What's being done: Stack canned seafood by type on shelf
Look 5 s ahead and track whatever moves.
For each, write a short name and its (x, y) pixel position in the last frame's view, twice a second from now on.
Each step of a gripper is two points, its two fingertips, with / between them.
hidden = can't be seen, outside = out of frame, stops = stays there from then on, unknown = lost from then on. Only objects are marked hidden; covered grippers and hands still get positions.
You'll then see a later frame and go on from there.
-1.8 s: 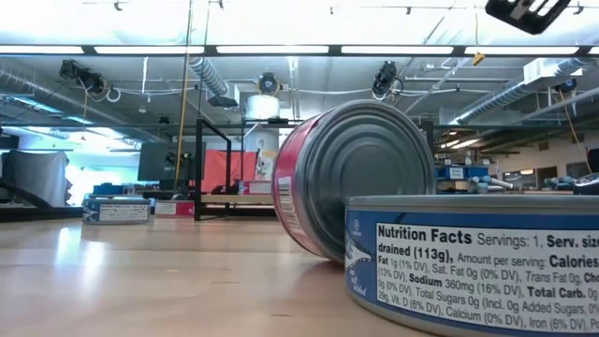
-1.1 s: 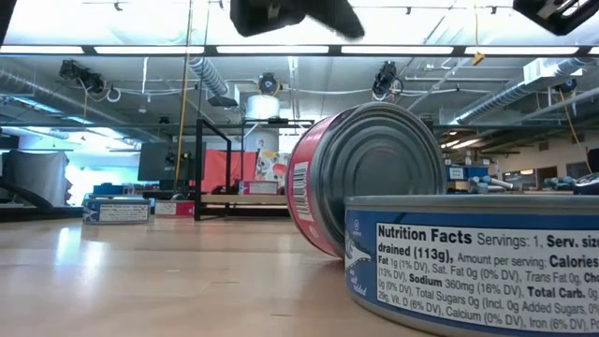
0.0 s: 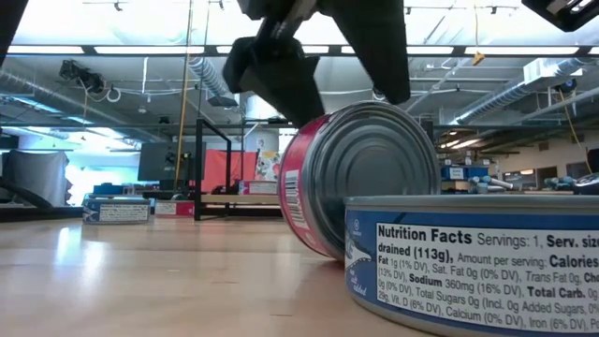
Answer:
red tuna can: (360, 182) (364, 182) (362, 182) (335, 182) (277, 133) (269, 115) (253, 141) (255, 155) (257, 168) (257, 173) (254, 176)
robot's left gripper: (325, 144)/(393, 98) (346, 162)/(406, 126) (362, 167)/(415, 133) (372, 158)/(401, 137) (287, 110)/(300, 106) (287, 100)/(297, 105) (259, 141)/(262, 151) (270, 161)/(272, 171) (270, 168)/(272, 177) (271, 173)/(273, 182) (270, 175)/(274, 186)

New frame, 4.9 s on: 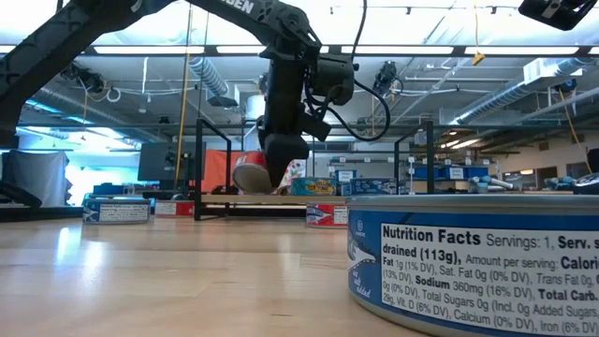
red tuna can: (255, 173) (250, 185) stops
robot's left gripper: (270, 176)/(274, 186) (266, 175)/(271, 187) (269, 167)/(273, 179) (256, 164)/(257, 166) (258, 180)/(258, 180) (260, 181)/(260, 181) (256, 180)/(256, 180) (266, 168)/(266, 168) (315, 138)/(315, 138) (365, 85)/(365, 85) (398, 59)/(399, 59)
robot's right gripper: outside outside outside (581, 1)/(581, 2) (581, 1)/(581, 2) (582, 6)/(582, 7) (581, 6)/(581, 7) (581, 2)/(581, 3) outside outside outside

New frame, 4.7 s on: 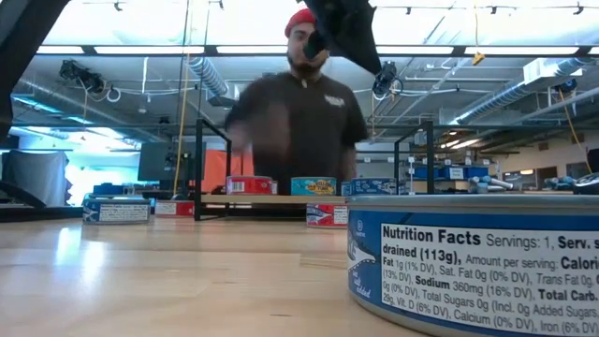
robot's left gripper: (378, 70)/(378, 69) (419, 61)/(420, 61) (443, 28)/(443, 27) (361, 8)/(362, 8) (311, 19)/(311, 19) (254, 62)/(254, 62) (272, 85)/(273, 85) (271, 108)/(271, 108) stops
robot's right gripper: outside outside outside outside outside outside (479, 99)/(479, 99) (412, 167)/(412, 167) (423, 210)/(423, 210) (420, 155)/(422, 157) (418, 137)/(422, 149)

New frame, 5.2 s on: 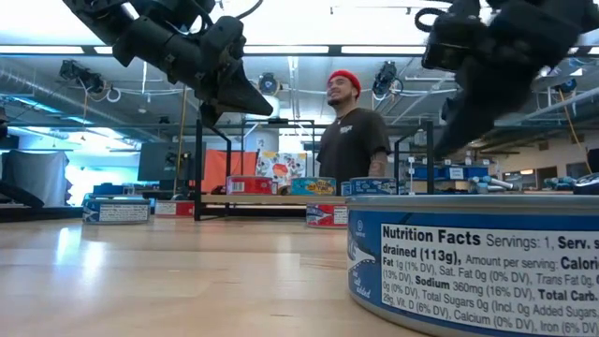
robot's left gripper: (272, 112)/(272, 112) (272, 113)/(272, 112) (271, 114)/(271, 113) (269, 117)/(270, 117) (269, 117)/(270, 116) (269, 117)/(270, 116) (270, 117)/(270, 116) (268, 118)/(268, 118) (268, 117)/(268, 117) (258, 130)/(258, 129) (257, 132)/(257, 132)
robot's right gripper: (442, 151)/(434, 161) (443, 202)/(434, 198) (437, 218)/(429, 210) (437, 210)/(436, 210) (419, 165)/(418, 166) (401, 142)/(402, 143) (391, 141)/(393, 151) (366, 79)/(380, 111) (380, 46)/(395, 91) (416, 103)/(418, 130) (441, 140)/(433, 158)

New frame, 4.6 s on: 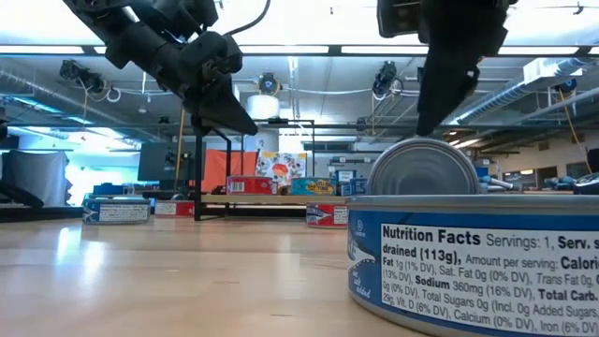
teal seafood can: (423, 191) (423, 191) (423, 191) (408, 186) (369, 175) (330, 163) (307, 159) (307, 165) (312, 173) stops
robot's left gripper: (256, 132)/(256, 132) (257, 132)/(257, 132) (256, 133)/(256, 132) (256, 133)/(256, 133) (256, 133)/(256, 132) (257, 132)/(257, 131) (246, 135)/(246, 134) (245, 137)/(245, 137) (245, 138)/(245, 137) (246, 137)/(246, 136) (273, 96)/(273, 95)
robot's right gripper: (426, 112)/(424, 135) (441, 144)/(433, 161) (436, 155)/(429, 166) (419, 158)/(416, 164) (344, 101)/(344, 98) (316, 120)/(315, 113) (315, 158)/(313, 150) (315, 168)/(313, 159) (319, 172)/(317, 161) (316, 143)/(316, 133) (318, 51)/(319, 51)

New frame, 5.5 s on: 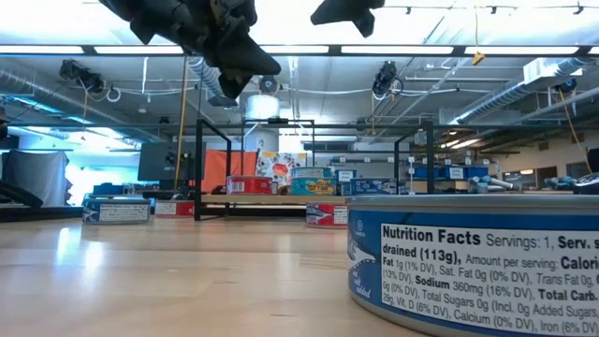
blue tuna can: (116, 211) (116, 211) (116, 211) (116, 211) (116, 211) (116, 211) (121, 211) (130, 212) (136, 212) (142, 212) (147, 213)
robot's left gripper: (279, 70)/(279, 70) (218, 89)/(218, 88) (140, 140)/(140, 140) (126, 175)/(126, 175) (123, 192)/(123, 192) (138, 190)/(140, 188) (123, 206)/(124, 208) (127, 208)/(127, 208) (177, 155)/(177, 155) (155, 182)/(154, 180) (159, 211)/(159, 212)
robot's right gripper: (312, 22)/(312, 22) (389, 14)/(389, 15) (416, 34)/(415, 34) (418, 36)/(418, 37) (419, 36)/(419, 36) (422, 33)/(422, 34) stops

